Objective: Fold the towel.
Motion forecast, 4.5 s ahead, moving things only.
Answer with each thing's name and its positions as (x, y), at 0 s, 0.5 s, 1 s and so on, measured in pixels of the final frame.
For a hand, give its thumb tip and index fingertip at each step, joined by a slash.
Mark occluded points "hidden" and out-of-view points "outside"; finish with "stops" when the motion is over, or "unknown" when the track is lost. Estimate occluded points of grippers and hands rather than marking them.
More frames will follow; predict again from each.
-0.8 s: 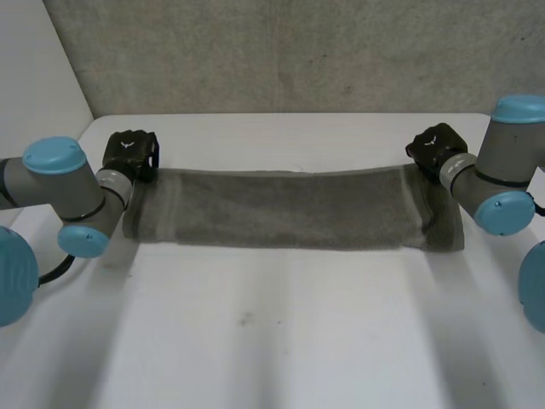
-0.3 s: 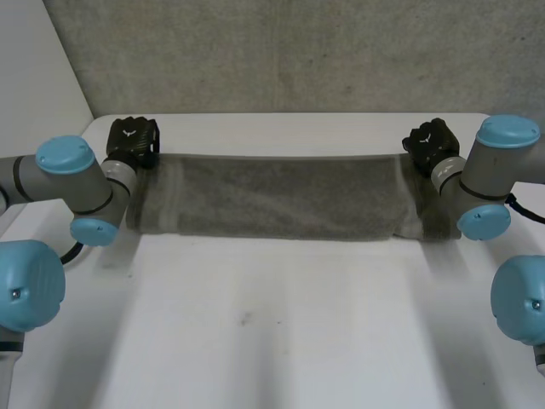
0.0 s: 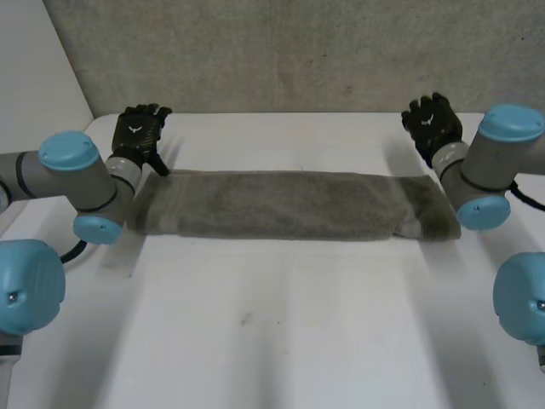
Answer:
gray towel: (293, 205) (293, 205) (293, 205) (338, 213) (303, 216) (291, 217) (297, 217) (311, 228) (306, 234) (305, 235)
left hand: (166, 174)/(169, 111) (139, 183)/(147, 98) (137, 236)/(140, 145) (127, 197)/(124, 94) (174, 146)/(178, 42) (209, 191)/(217, 103) (219, 224)/(229, 146) (199, 193)/(206, 106) (198, 177)/(207, 84) (262, 237)/(272, 156)
right hand: (429, 165)/(404, 117) (468, 168)/(440, 97) (444, 232)/(424, 179) (490, 177)/(479, 154) (279, 223)/(266, 213) (312, 252)/(286, 203) (370, 252)/(350, 209) (360, 222)/(344, 200) (295, 220)/(277, 193) (342, 259)/(326, 199)

